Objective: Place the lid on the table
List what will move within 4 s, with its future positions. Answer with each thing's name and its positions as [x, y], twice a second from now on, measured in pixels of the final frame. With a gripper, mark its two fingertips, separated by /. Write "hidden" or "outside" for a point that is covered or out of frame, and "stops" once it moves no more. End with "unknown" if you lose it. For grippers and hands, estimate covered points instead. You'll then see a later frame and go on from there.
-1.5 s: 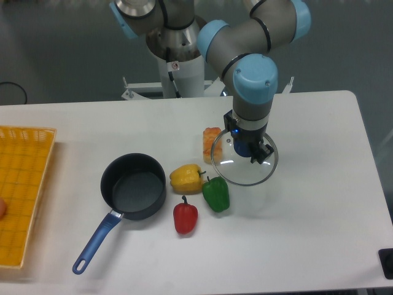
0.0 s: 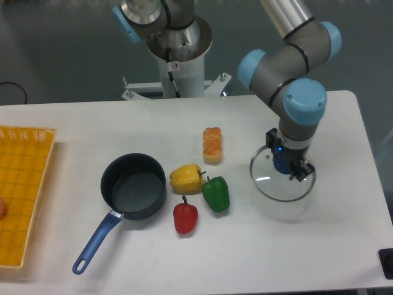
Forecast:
glass lid with blue knob: [282, 174] [291, 183] [293, 190] [294, 193] stops
gripper: [292, 176]/[276, 159] [301, 186]/[286, 169] [303, 194]/[288, 177] [303, 197]/[288, 180] [304, 199]/[289, 182] [305, 199]/[288, 181] [307, 200]/[287, 178] [305, 187]/[283, 163] [301, 171]/[278, 147]

